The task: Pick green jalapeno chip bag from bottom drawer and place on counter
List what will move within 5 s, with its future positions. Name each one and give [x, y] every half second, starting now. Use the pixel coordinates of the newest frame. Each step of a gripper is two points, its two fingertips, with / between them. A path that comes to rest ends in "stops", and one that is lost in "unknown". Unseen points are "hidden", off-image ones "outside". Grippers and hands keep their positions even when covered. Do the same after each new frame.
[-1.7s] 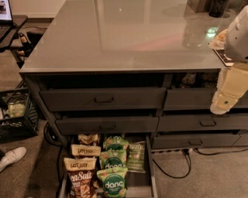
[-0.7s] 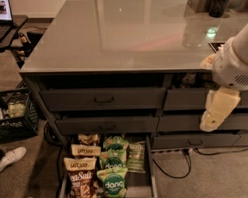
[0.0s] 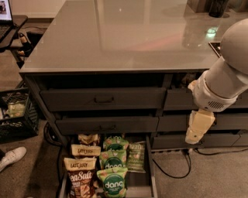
robot gripper with yellow fingers: [191, 142]/[189, 87] [188, 144]/[187, 90] [182, 148]/[182, 97] [175, 152]/[176, 105] [170, 155]/[170, 111] [164, 159]/[165, 117] [160, 161]/[161, 122] [157, 163]/[159, 126] [155, 163]/[160, 129] [150, 164]/[157, 133] [148, 164]/[155, 136]

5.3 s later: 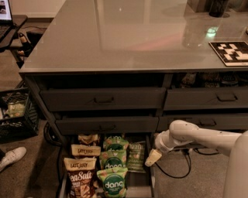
robot gripper with yellow fingers: [148, 165]/[155, 136] [147, 165]/[154, 137] [143, 166]/[149, 140] [141, 167]/[146, 142] [141, 166]/[145, 142] [138, 167]/[142, 143] [137, 167]/[140, 144] [136, 167]/[139, 146] [136, 165]/[138, 149] [135, 162]/[136, 153] [134, 159]/[134, 157]

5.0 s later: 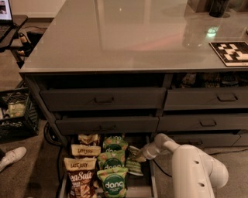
green jalapeno chip bag: [134, 160] [135, 160] [136, 157] [135, 156] [136, 154] [139, 153] [141, 150] [145, 146] [150, 142] [148, 137] [146, 133]
robot gripper with yellow fingers: [134, 159]/[134, 157] [134, 159]/[134, 157] [138, 155]/[138, 153] [135, 154]/[135, 152] [136, 153]/[136, 150] [139, 151]/[139, 149] [141, 149]/[141, 147] [145, 145]/[145, 142] [150, 140]/[150, 137] [148, 136]/[148, 133] [146, 132]/[147, 129]

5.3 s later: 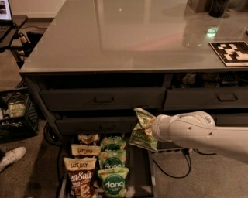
green jalapeno chip bag: [144, 130] [144, 129] [142, 123] [141, 112] [137, 101] [138, 98] [141, 84] [141, 68] [141, 55] [138, 42] [135, 38]
robot gripper with yellow fingers: [145, 130]/[146, 126] [145, 129]/[145, 125] [143, 123]/[143, 119] [142, 111]/[142, 107] [138, 100]/[138, 96] [139, 98]/[139, 93] [141, 84]/[141, 80] [142, 69]/[142, 64] [142, 55]/[142, 50] [138, 41]/[139, 37] [135, 36]/[135, 32]

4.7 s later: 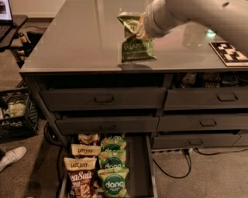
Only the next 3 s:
green jalapeno chip bag: [137, 38] [134, 38] [127, 43] [125, 45] [124, 45] [124, 47] [124, 51]
robot gripper with yellow fingers: [137, 37]/[138, 33] [133, 35]/[133, 32] [128, 40]/[127, 37] [126, 43]/[126, 39] [126, 43]/[125, 39] [127, 47]/[126, 33] [131, 60]/[129, 16]

